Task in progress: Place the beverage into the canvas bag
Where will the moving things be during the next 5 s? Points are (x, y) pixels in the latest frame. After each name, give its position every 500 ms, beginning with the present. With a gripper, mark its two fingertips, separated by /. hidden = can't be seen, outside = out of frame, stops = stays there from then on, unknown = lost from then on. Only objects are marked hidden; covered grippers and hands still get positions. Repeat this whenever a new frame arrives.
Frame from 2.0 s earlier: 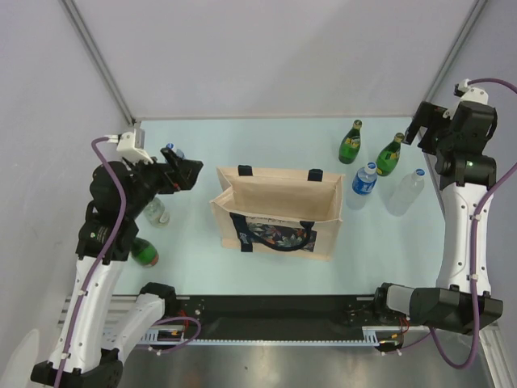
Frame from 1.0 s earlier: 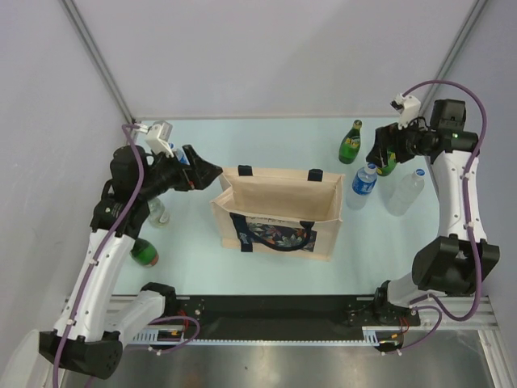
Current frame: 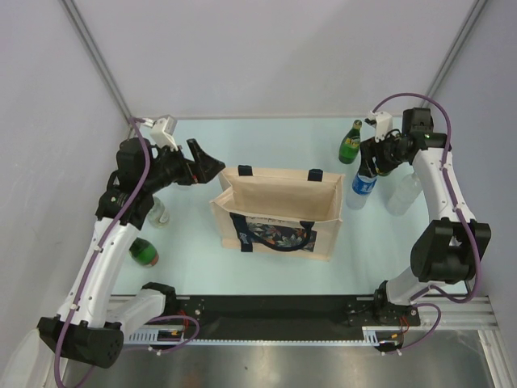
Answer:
blue-labelled water bottle: (362, 186) (362, 186) (368, 170) (366, 138) (335, 141) (310, 166) (308, 199) (314, 213) stops
robot's left gripper: (202, 165)/(224, 164) (202, 165)/(224, 164) (204, 166)/(225, 166) (210, 169)/(231, 170) (211, 177)/(233, 178) (214, 190)/(237, 192) (222, 197)/(233, 199) (228, 199)/(229, 199) (226, 197)/(233, 198) (205, 176)/(227, 179) (186, 169)/(214, 169)
robot's right gripper: (360, 173)/(374, 165) (365, 168)/(371, 166) (370, 161)/(377, 158) (382, 99)/(391, 93) (340, 109)/(346, 101) (301, 148)/(305, 140) (302, 189)/(304, 181) (314, 201)/(317, 193) (316, 204)/(318, 196) (317, 211)/(321, 192) (309, 197)/(314, 177)

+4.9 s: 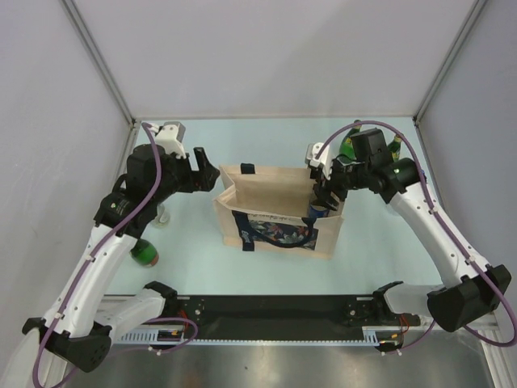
blue-labelled water bottle: hidden (179, 167) (179, 167) (179, 167) (179, 167) (181, 170) (194, 177) (196, 169) (255, 178) (282, 192) (296, 202)
robot's left gripper: (192, 171)/(218, 171) (168, 160)/(197, 152) (162, 150)/(187, 140) (161, 152)/(182, 143) (166, 155)/(179, 150) (169, 153)/(178, 150) (179, 159)/(189, 158) (174, 144)/(185, 145) (247, 147)/(256, 153) (287, 164)/(294, 172) (300, 181)/(306, 188)
robot's right gripper: (311, 202)/(316, 182) (315, 170)/(324, 150) (329, 164)/(340, 148) (332, 162)/(344, 147) (335, 161)/(347, 146) (335, 163)/(347, 148) (337, 166)/(349, 151) (340, 167)/(352, 153) (345, 167)/(359, 153) (344, 175)/(356, 162) (343, 175)/(354, 163)

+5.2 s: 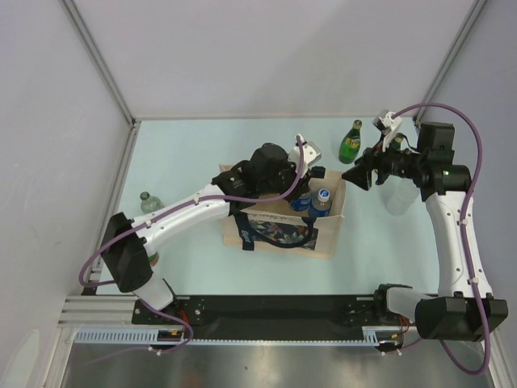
blue-labelled water bottle: (299, 205) (299, 210) (288, 210) (292, 211) stops
clear plastic bottle with blue cap: (406, 192) (406, 192) (406, 192) (406, 192) (406, 192) (406, 192) (406, 192) (405, 193) (403, 195) (387, 145) (344, 134)
robot's left gripper: (304, 181)/(309, 189) (304, 189)/(310, 196) (303, 178)/(316, 194) (289, 158)/(309, 180) (256, 153)/(283, 174) (243, 160)/(272, 177) (242, 163)/(270, 179) (241, 164)/(269, 180) (237, 167)/(266, 180) (214, 164)/(245, 171) (214, 171)/(244, 178)
robot's right gripper: (343, 175)/(355, 163) (344, 174)/(356, 162) (345, 172)/(357, 160) (353, 159)/(368, 150) (389, 154)/(407, 151) (401, 162)/(420, 161) (405, 172)/(425, 171) (409, 176)/(421, 175) (411, 175)/(419, 174) (397, 123)/(407, 119) (341, 111)/(348, 103)

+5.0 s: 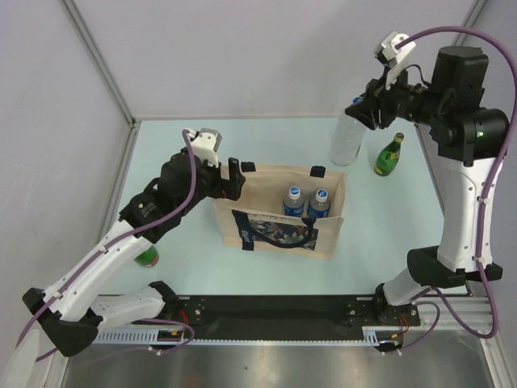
clear plastic bottle with blue cap: (349, 133) (296, 153) (265, 170) (272, 194) (278, 210) (272, 209) stops
robot's left gripper: (213, 170)/(243, 177) (213, 186)/(242, 194) (213, 196)/(234, 201) (220, 199)/(226, 201) (219, 198)/(228, 199) (204, 183)/(227, 186) (178, 181)/(210, 180) (140, 194)/(167, 177) (136, 206)/(158, 190) (140, 205)/(155, 194) (143, 198)/(150, 194)
robot's right gripper: (348, 108)/(356, 100) (295, 127)/(299, 118) (259, 147)/(261, 139) (272, 190)/(273, 182) (275, 197)/(276, 189) (270, 191)/(273, 175) (273, 167)/(278, 149) (295, 158)/(302, 143) (304, 158)/(311, 144) (307, 159)/(315, 146) (308, 158)/(316, 146)

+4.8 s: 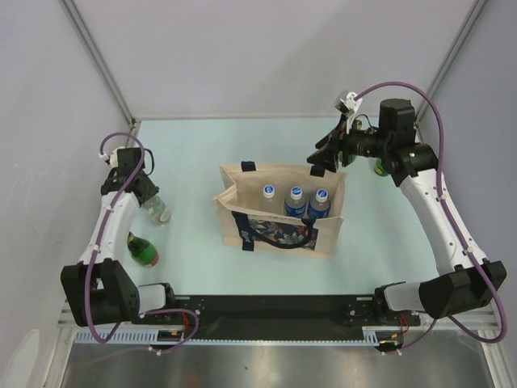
clear glass bottle: (156, 209) (164, 208) (173, 207) (184, 185) (207, 168) (244, 173) (248, 183) (244, 189) (243, 200) (242, 205) (244, 207)
robot's left gripper: (143, 199)/(149, 194) (149, 202)/(156, 198) (160, 195)/(168, 193) (160, 164)/(169, 163) (197, 139)/(206, 142) (246, 145)/(254, 148) (247, 166)/(255, 170) (243, 170)/(251, 174) (243, 177)/(250, 181) (243, 180)/(251, 184) (234, 171)/(252, 177)
robot's right gripper: (308, 159)/(316, 146) (308, 158)/(316, 146) (308, 159)/(316, 146) (308, 162)/(316, 149) (312, 161)/(320, 148) (315, 163)/(323, 151) (314, 166)/(322, 153) (311, 172)/(318, 158) (308, 180)/(313, 165) (316, 170)/(323, 155) (328, 154)/(338, 142)

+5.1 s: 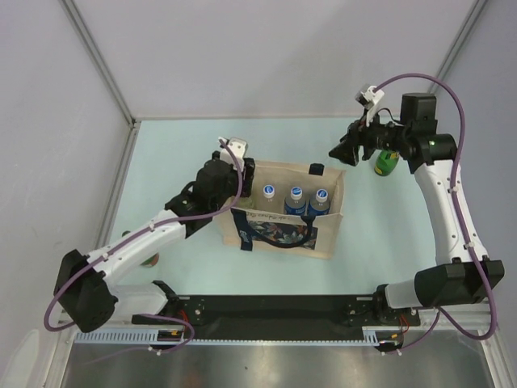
green glass bottle with yellow label: (389, 156) (389, 156) (389, 156) (389, 156) (388, 156) (388, 157) (388, 149) (387, 123) (342, 146) (305, 177) (304, 204)
robot's left gripper: (232, 168)/(252, 175) (209, 148)/(240, 154) (193, 169)/(223, 171) (201, 170)/(231, 174) (202, 171)/(232, 174) (205, 167)/(235, 171) (242, 171)/(262, 195) (276, 197)/(284, 228) (280, 213)/(284, 226) (282, 222)/(282, 222) (281, 223)/(281, 223)
robot's right gripper: (330, 153)/(340, 141) (343, 135)/(361, 128) (371, 118)/(393, 115) (388, 131)/(406, 128) (388, 140)/(401, 138) (391, 140)/(397, 138) (393, 133)/(399, 131) (396, 101)/(403, 96) (348, 104)/(353, 97) (295, 154)/(297, 148) (295, 185)/(296, 178)

